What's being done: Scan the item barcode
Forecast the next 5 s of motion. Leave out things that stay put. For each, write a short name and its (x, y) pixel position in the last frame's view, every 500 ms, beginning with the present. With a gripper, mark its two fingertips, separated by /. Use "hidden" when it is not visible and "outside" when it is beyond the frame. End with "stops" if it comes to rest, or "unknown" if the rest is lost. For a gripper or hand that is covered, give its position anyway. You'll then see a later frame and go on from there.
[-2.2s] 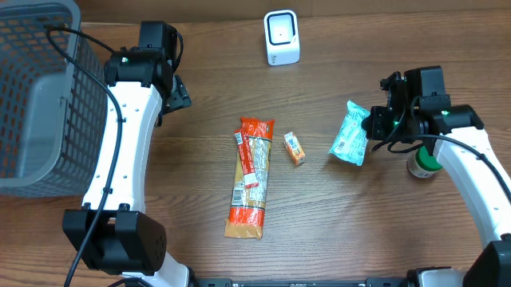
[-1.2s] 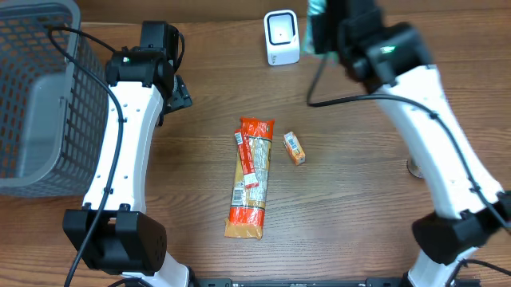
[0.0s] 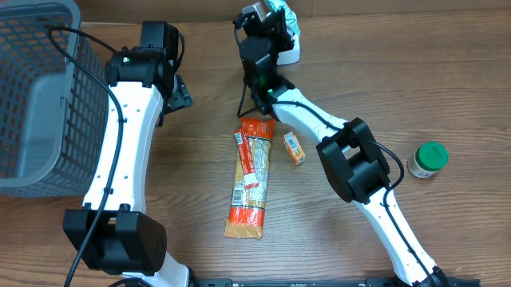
teal plastic packet: (282, 18) (285, 19) (286, 20) (286, 19) (293, 15) (318, 32) (358, 87) (386, 145) (394, 149) stops
robot's right gripper: (284, 15)/(284, 15) (287, 16)/(287, 16) (287, 18)/(287, 18) (292, 26)/(292, 26) (299, 19)/(299, 19) (315, 2)/(315, 2) (379, 84)/(379, 84) (398, 137)/(398, 137) (376, 131)/(406, 132) (337, 135)/(373, 135) (331, 115)/(366, 114)

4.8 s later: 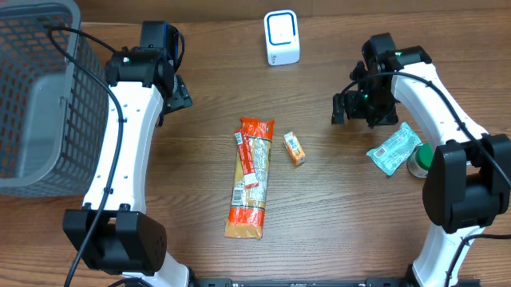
robot's right gripper: (334, 124)/(369, 124) (329, 106)/(364, 106) (329, 106)/(364, 105) (329, 105)/(363, 105) (322, 104)/(341, 108) (338, 115)/(338, 115) (303, 131)/(309, 130) (303, 142)/(312, 141) (300, 146)/(314, 144) (296, 145)/(307, 143) (292, 152)/(300, 151)

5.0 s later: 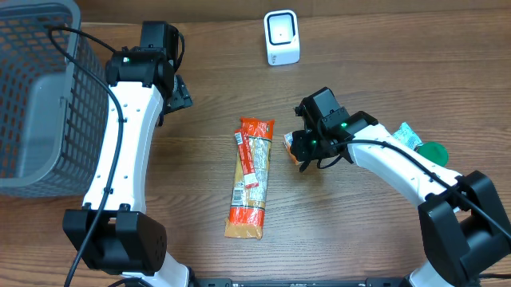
small orange tissue pack: (295, 148) (295, 149) (295, 149) (296, 149) (297, 149) (292, 150) (291, 151) hidden hidden (281, 155) (281, 155)
robot's right gripper: (292, 152)/(300, 151) (289, 146)/(299, 144) (288, 144)/(299, 142) (285, 140)/(299, 138) (285, 146)/(299, 144) (279, 155)/(292, 153) (277, 155)/(291, 153) (264, 162)/(277, 159) (275, 147)/(298, 144) (286, 146)/(297, 147) (287, 156)/(296, 158)

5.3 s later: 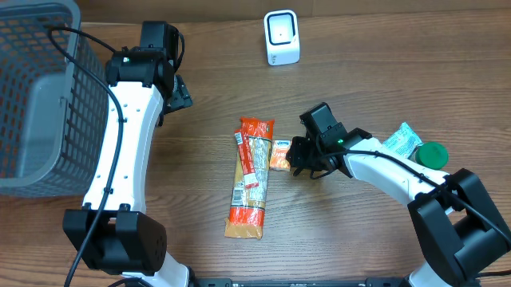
small orange tissue pack: (281, 155) (281, 155) (281, 155) (281, 155) (281, 155) (281, 155) (281, 155) (281, 155) (286, 148) (298, 130) (310, 112)
robot's right gripper: (287, 158)/(297, 160) (286, 157)/(296, 159) (287, 157)/(296, 159) (286, 157)/(293, 159) (283, 157)/(292, 159) (283, 155)/(291, 157) (283, 155)/(291, 157) (284, 157)/(292, 159) (289, 157)/(291, 158) (293, 158)/(294, 158) (317, 123)/(317, 123)

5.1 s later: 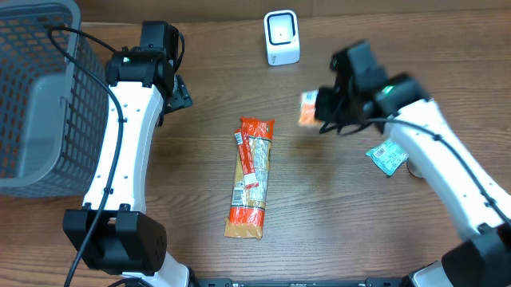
small orange tissue pack: (312, 108) (333, 37) (309, 15) (292, 14) (288, 16) (284, 17) (280, 18) (287, 10) (307, 40) (326, 70) (348, 103)
robot's right gripper: (324, 106)/(324, 106) (344, 39)/(344, 39) (316, 27)/(316, 27) (300, 26)/(300, 26) (284, 22)/(284, 22) (289, 26)/(289, 26) (284, 26)/(284, 26) (291, 20)/(291, 20) (295, 30)/(295, 30) (320, 48)/(321, 48) (348, 90)/(348, 90)

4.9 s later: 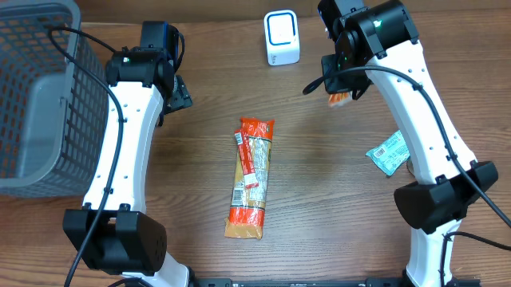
small orange tissue pack: (341, 93) (378, 141) (386, 175) (387, 184) (388, 193) stops
robot's right gripper: (347, 86)/(347, 86) (386, 133)/(386, 133) (388, 156)/(394, 156) (362, 151)/(402, 154) (299, 149)/(318, 152) (258, 165)/(279, 162) (256, 151)/(277, 148) (252, 159)/(268, 157) (249, 168)/(261, 166) (251, 174)/(254, 174) (262, 177)/(262, 176)

